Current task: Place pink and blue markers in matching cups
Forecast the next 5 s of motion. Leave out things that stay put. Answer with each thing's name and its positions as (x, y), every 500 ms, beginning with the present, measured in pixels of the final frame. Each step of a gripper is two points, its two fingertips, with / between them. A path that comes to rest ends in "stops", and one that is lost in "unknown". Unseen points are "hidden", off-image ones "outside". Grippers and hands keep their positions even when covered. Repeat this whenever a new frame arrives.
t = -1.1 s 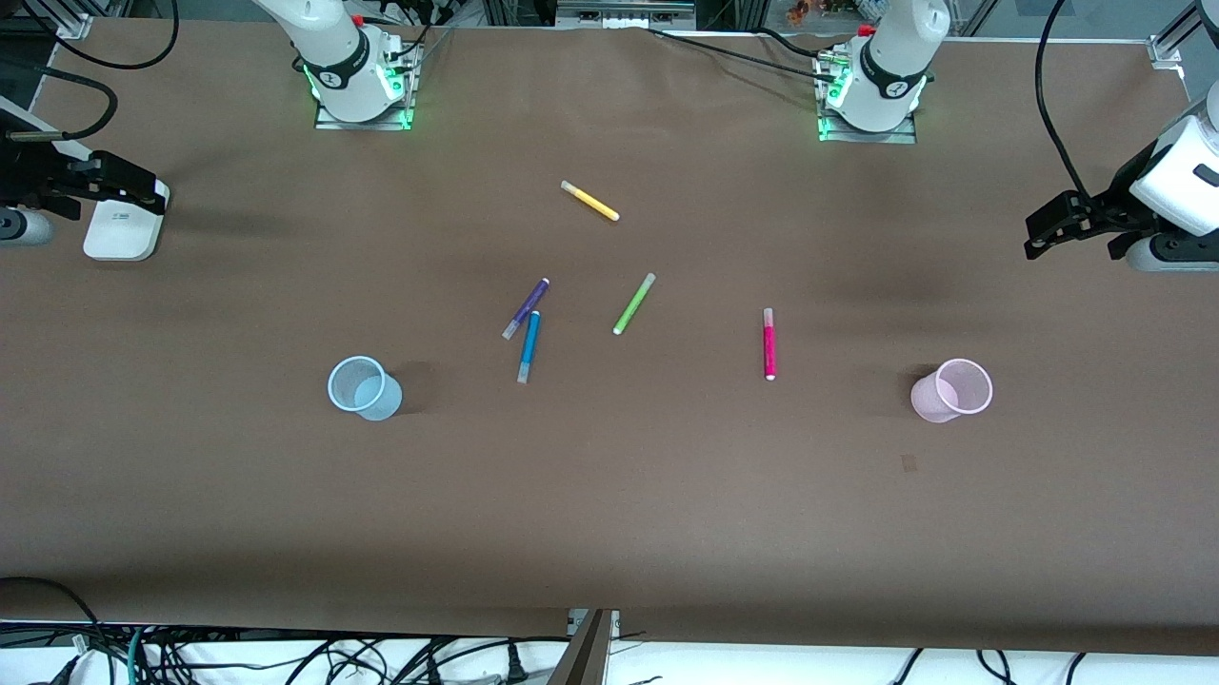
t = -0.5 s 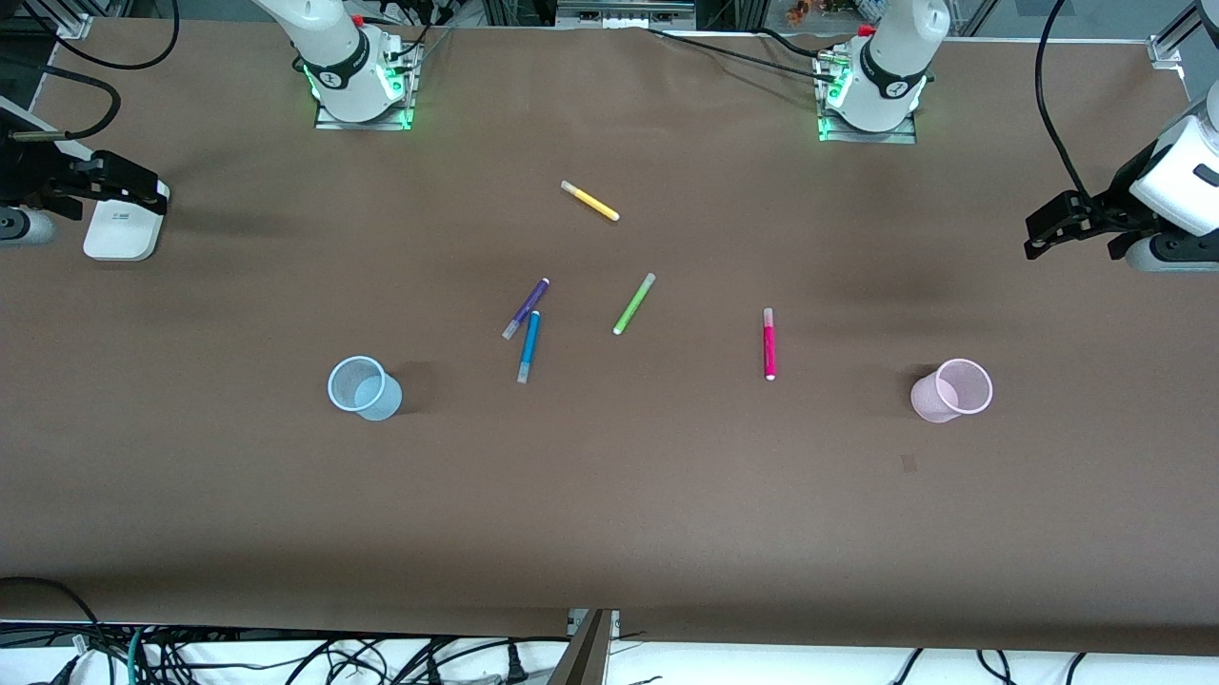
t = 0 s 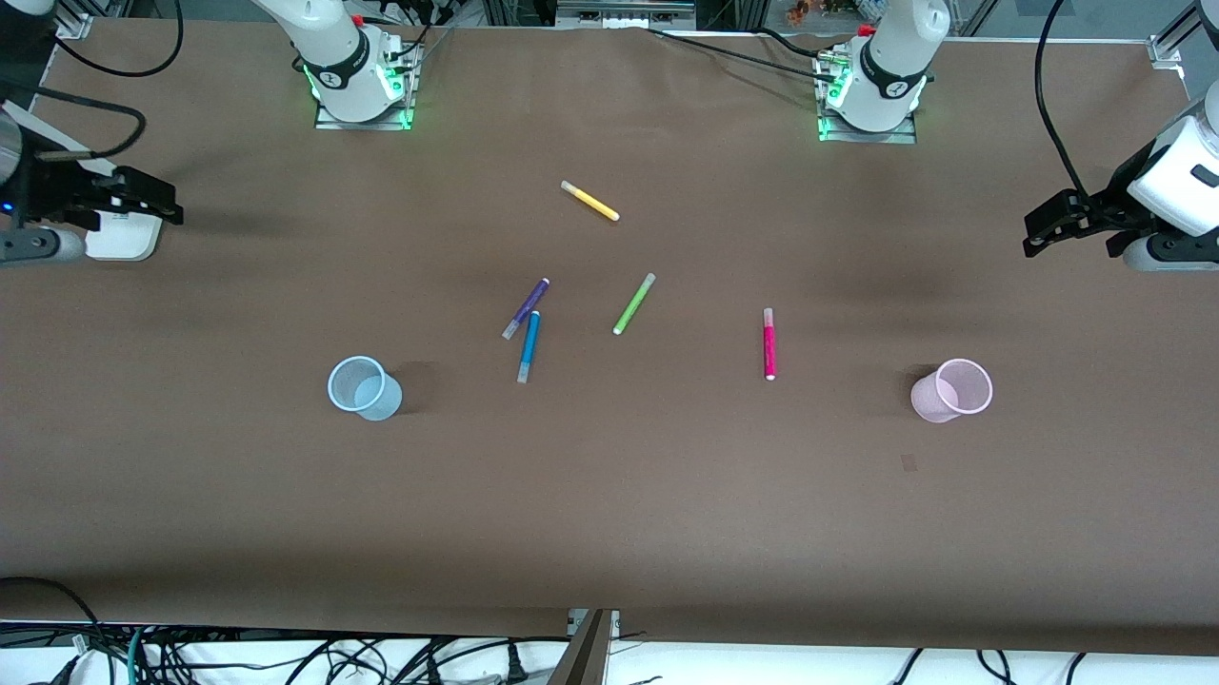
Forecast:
blue marker: (530, 346) (530, 346) (530, 346) (530, 346) (530, 346) (530, 346) (530, 346) (526, 350) (522, 356) (518, 362) (471, 360)
robot's left gripper: (1029, 249)/(1105, 248) (1007, 236)/(1082, 238) (986, 222)/(1059, 232) (919, 222)/(983, 245) (855, 271)/(910, 294) (785, 304)/(831, 329) (757, 316)/(799, 340) (741, 309)/(783, 331) (742, 307)/(785, 328) (750, 313)/(774, 325) (763, 317)/(771, 321)
robot's right gripper: (101, 223)/(177, 217) (146, 248)/(219, 240) (257, 295)/(325, 288) (384, 343)/(443, 343) (456, 360)/(509, 364) (485, 363)/(534, 369) (502, 366)/(548, 371) (513, 362)/(552, 366) (525, 366)/(536, 367) (519, 377)/(528, 379) (456, 382)/(464, 384)

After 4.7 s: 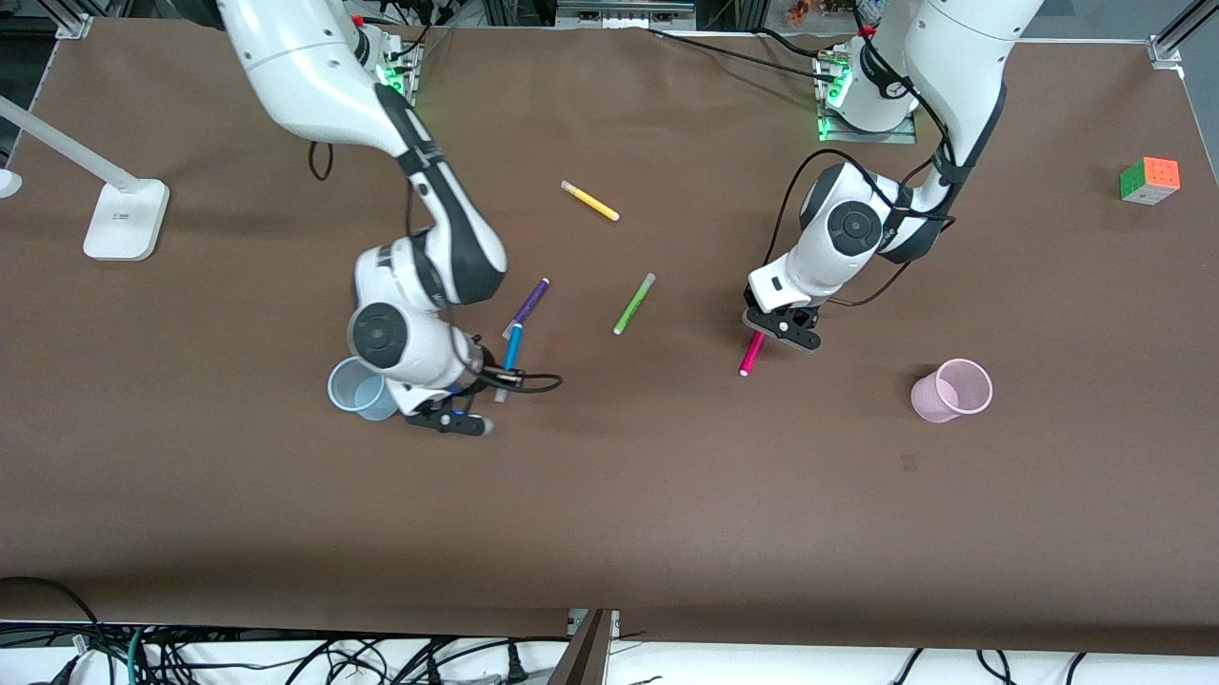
blue marker: (509, 363) (438, 358) (392, 358) (380, 358) (368, 359) (360, 368) (360, 379) stops
pink marker: (756, 342) (777, 340) (867, 337) (933, 347) (974, 361) (964, 375) (958, 381) hidden hidden hidden (956, 382)
robot's left gripper: (760, 319)/(769, 324) (780, 310)/(788, 314) (881, 298)/(891, 302) (967, 289)/(977, 294) (1009, 311)/(1019, 317) (1020, 330)/(1029, 337) (1008, 327)/(1044, 354) (994, 326)/(1047, 363) (970, 324)/(1029, 354) (992, 318)/(1066, 333) (1053, 288)/(1134, 292)
robot's right gripper: (498, 382)/(507, 383) (424, 382)/(432, 385) (383, 378)/(390, 382) (375, 371)/(381, 376) (366, 371)/(371, 376) (354, 372)/(358, 378) (350, 369)/(359, 381) (289, 345)/(304, 356) (154, 258)/(214, 264) (124, 209)/(192, 213) (146, 227)/(210, 230)

